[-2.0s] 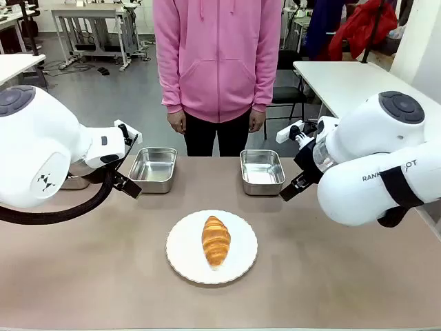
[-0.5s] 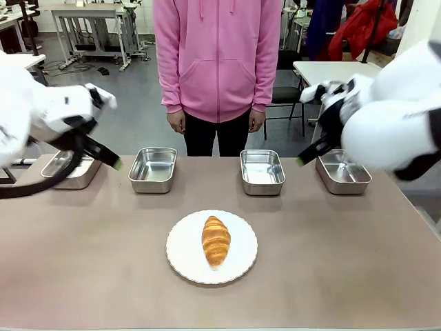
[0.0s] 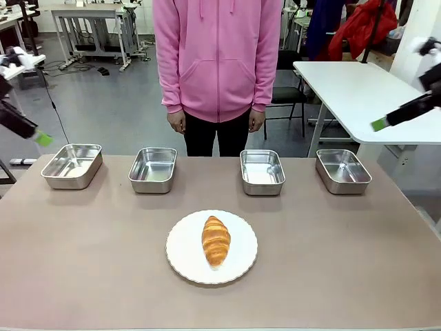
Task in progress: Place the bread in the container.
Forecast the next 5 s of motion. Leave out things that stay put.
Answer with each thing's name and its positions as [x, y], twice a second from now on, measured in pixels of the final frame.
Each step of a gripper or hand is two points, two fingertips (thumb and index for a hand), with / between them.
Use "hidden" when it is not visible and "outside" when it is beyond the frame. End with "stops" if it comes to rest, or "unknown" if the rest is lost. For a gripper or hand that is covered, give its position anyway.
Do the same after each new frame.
robot's left gripper: [51, 146]/[41, 131] [24, 146]/[20, 130] [22, 143]/[17, 128] [4, 129]/[0, 115] outside [1, 118]/outside [2, 106]/outside [5, 111]/outside stops
robot's right gripper: [394, 119]/[375, 126] [396, 122]/[382, 128] [402, 122]/[388, 128] [415, 118]/[403, 120] [417, 111]/[407, 112] [419, 109]/[409, 110] [414, 102]/[405, 103] stops

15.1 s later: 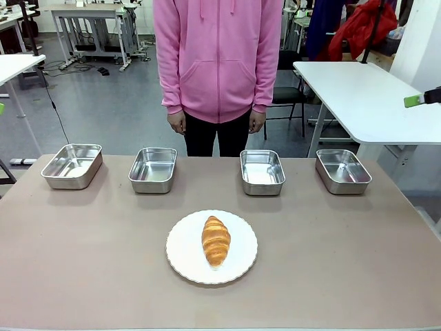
hand on the left: [185, 130]/[184, 134] [185, 130]/[184, 134] [185, 130]/[184, 134] [185, 130]/[184, 134] [185, 130]/[183, 134] [187, 129]/[186, 133] [199, 128]/[198, 132] [200, 126]/[200, 131] [191, 127]/[191, 132] [179, 129]/[179, 134] [178, 130]/[178, 134]
hand on the right: [250, 129]/[250, 133] [250, 129]/[250, 133] [250, 130]/[250, 134] [250, 131]/[251, 135] [249, 132]/[251, 136] [255, 136]/[263, 143] [256, 143]/[260, 150] [256, 143]/[260, 150] stops
robot's right gripper: [415, 102]/[405, 102] [415, 102]/[405, 102] [415, 102]/[405, 102] [415, 102]/[405, 102] [415, 102]/[405, 102] [415, 102]/[405, 102] [415, 102]/[405, 102] [415, 102]/[405, 102] [408, 101]/[399, 101] [336, 97]/[314, 97] [276, 149]/[246, 148]

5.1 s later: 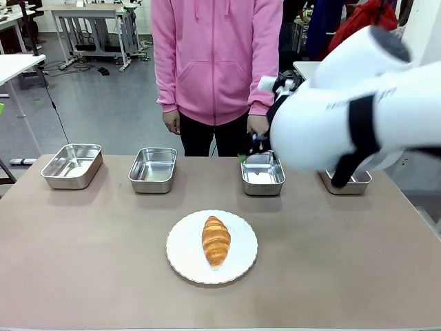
croissant: [216, 241] [216, 241] [216, 241] [216, 241] [216, 241] [216, 241] [216, 241] [216, 241] [217, 241] [218, 241] [230, 194]
robot's right gripper: [273, 161]/[241, 161] [269, 179]/[236, 180] [264, 185]/[230, 188] [245, 215]/[209, 214] [234, 230]/[198, 229] [234, 239]/[198, 238] [235, 243]/[199, 242] [230, 244]/[201, 244] [225, 243]/[209, 243] [225, 242]/[210, 242] [232, 195]/[217, 194]

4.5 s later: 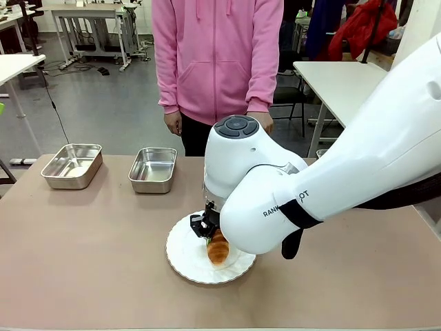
croissant: [218, 241] [230, 194] [248, 161] [263, 150] [265, 158] [265, 164] [261, 172] [256, 173] stops
hand on the right: [252, 139]/[260, 148] [251, 139]/[260, 148] [251, 139]/[260, 148] [251, 138]/[260, 148] [251, 138]/[260, 148] [251, 138]/[260, 149] [251, 138]/[260, 149] [251, 138]/[260, 149] [249, 133]/[256, 140] [248, 129]/[252, 134] [248, 127]/[249, 130]
robot's right gripper: [225, 242]/[210, 242] [232, 195]/[217, 194] [255, 160]/[241, 159] [273, 149]/[260, 148] [269, 161]/[257, 161] [273, 160]/[255, 159] [277, 157]/[250, 156] [277, 157]/[249, 156] [277, 157]/[249, 156] [277, 148]/[248, 148] [303, 161]/[269, 163]

